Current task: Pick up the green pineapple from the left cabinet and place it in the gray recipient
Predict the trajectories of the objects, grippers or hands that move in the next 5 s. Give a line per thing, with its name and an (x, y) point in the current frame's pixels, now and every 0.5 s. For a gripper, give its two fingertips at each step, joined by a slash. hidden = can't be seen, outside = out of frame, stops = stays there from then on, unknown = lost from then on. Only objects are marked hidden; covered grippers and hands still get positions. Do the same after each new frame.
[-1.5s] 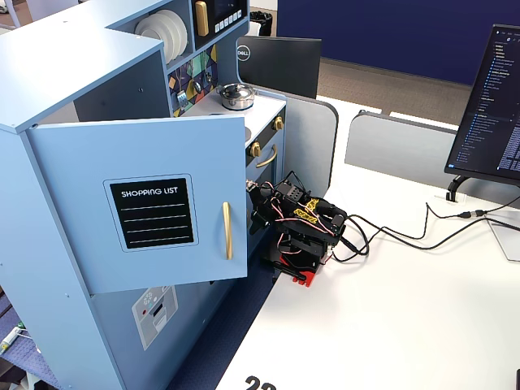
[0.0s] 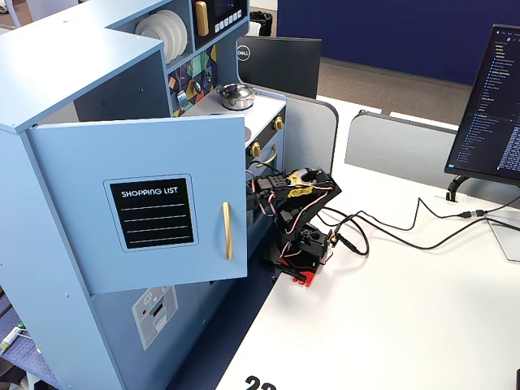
green toy pineapple: hidden hidden hidden hidden hidden hidden hidden (200, 114) (182, 120) hidden hidden
black robot gripper: (218, 219)/(214, 203) (199, 215)/(196, 198) (181, 211)/(178, 194) (172, 208)/(170, 194) (176, 204)/(175, 192) (189, 185)/(188, 173) (197, 151)/(199, 140) (197, 126)/(202, 115) (192, 142)/(194, 126) (227, 177)/(224, 159) (254, 215)/(251, 202)

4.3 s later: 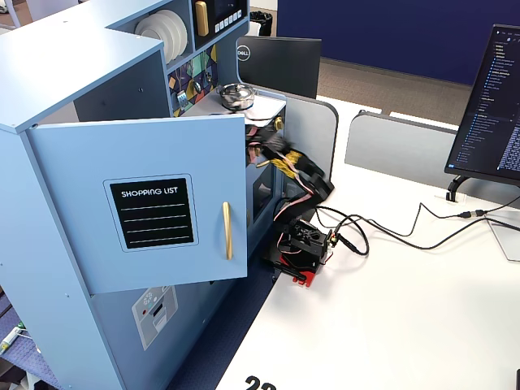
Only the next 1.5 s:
black robot gripper: (210, 155)/(206, 134) (254, 210)/(251, 197) (253, 221)/(251, 211) (252, 231)/(250, 226)

